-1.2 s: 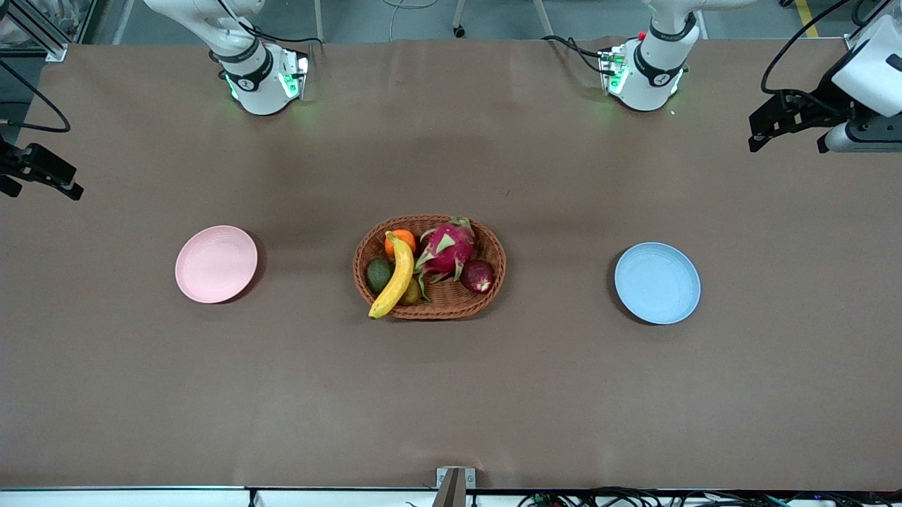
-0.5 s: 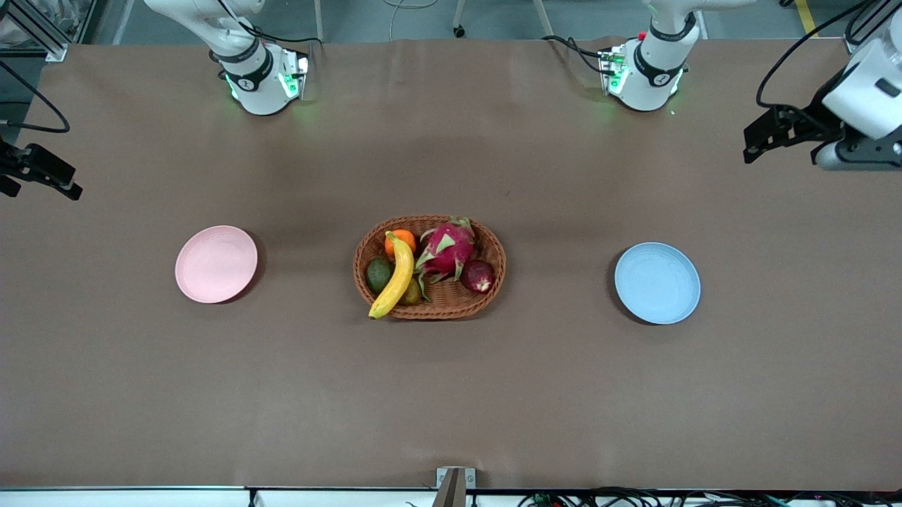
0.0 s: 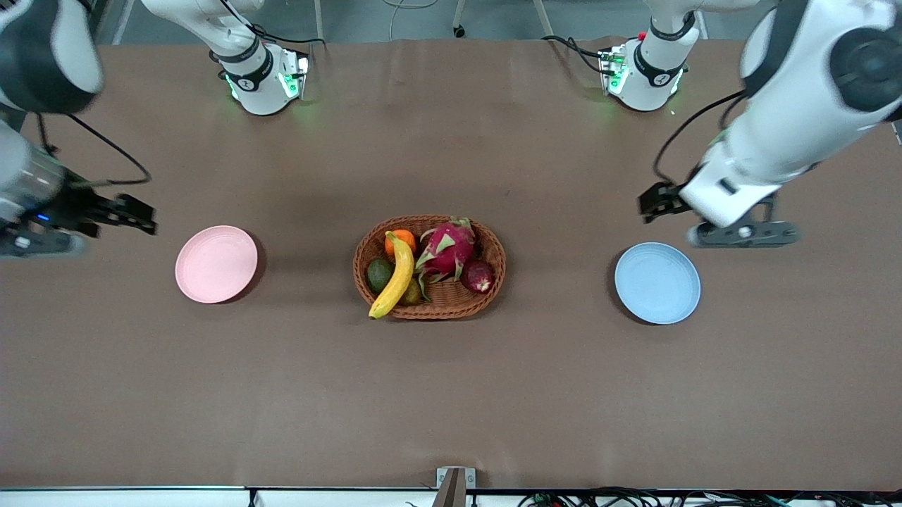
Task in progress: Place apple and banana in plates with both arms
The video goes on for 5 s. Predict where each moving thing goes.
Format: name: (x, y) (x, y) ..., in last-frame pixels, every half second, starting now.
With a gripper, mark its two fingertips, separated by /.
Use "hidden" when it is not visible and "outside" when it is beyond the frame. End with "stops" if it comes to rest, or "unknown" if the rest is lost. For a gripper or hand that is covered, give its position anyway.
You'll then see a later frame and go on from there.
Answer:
yellow banana: (395, 277) (395, 277) (395, 277) (395, 277) (395, 277) (395, 278) (395, 278) (394, 279) (342, 283) (290, 286) (237, 290)
dark red apple: (478, 276) (478, 276) (478, 276) (478, 276) (478, 276) (493, 277) (518, 278) (543, 279) (581, 282) (619, 284) (658, 287)
robot's left gripper: (649, 219)/(703, 218) (539, 258)/(583, 246) (484, 276)/(519, 256) (467, 280)/(496, 256) (463, 283)/(491, 260) (464, 284)/(487, 265) (466, 285)/(487, 267) (533, 286)/(559, 267) (616, 301)/(642, 283) (648, 302)/(670, 285) (649, 298)/(670, 282)
robot's right gripper: (98, 231)/(151, 229) (251, 272)/(294, 264) (338, 281)/(377, 273) (375, 273)/(408, 267) (387, 268)/(412, 264) (387, 268)/(412, 264) (389, 266)/(411, 264) (390, 266)/(411, 264) (393, 266)/(408, 264) (378, 266)/(395, 265) (238, 273)/(257, 275)

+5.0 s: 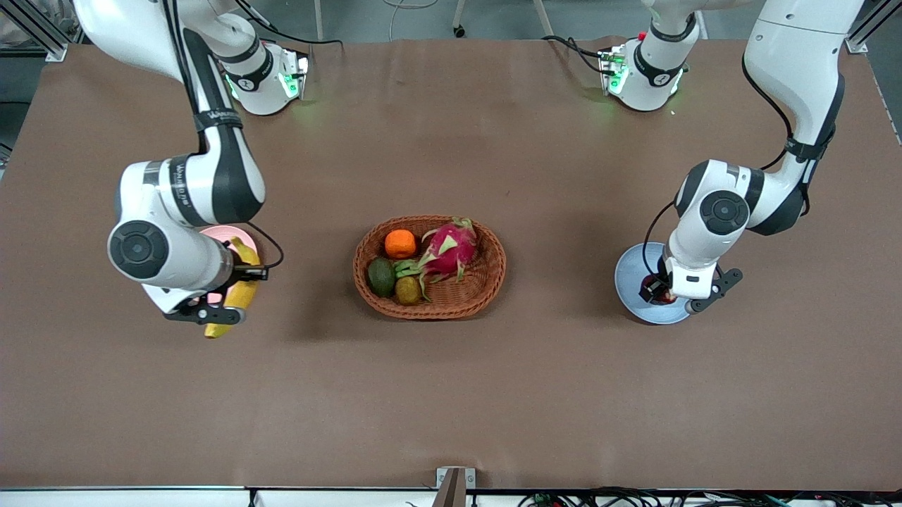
yellow banana: (237, 290) (200, 281) (196, 268) (202, 259) stops
robot's left gripper: (649, 298)/(670, 281) (650, 298)/(674, 278) (649, 300)/(677, 277) (651, 281)/(690, 260) (681, 259)/(732, 242) (715, 223)/(776, 213) (759, 165)/(824, 165) (762, 153)/(826, 153) (752, 150)/(815, 150) stops
robot's right gripper: (237, 273)/(256, 275) (201, 266)/(218, 269) (192, 252)/(209, 253) (201, 243)/(218, 244) (189, 246)/(223, 247) (116, 249)/(168, 254) (52, 243)/(109, 251) (5, 233)/(61, 241) (5, 229)/(62, 235) (20, 197)/(76, 200) (29, 194)/(84, 197)

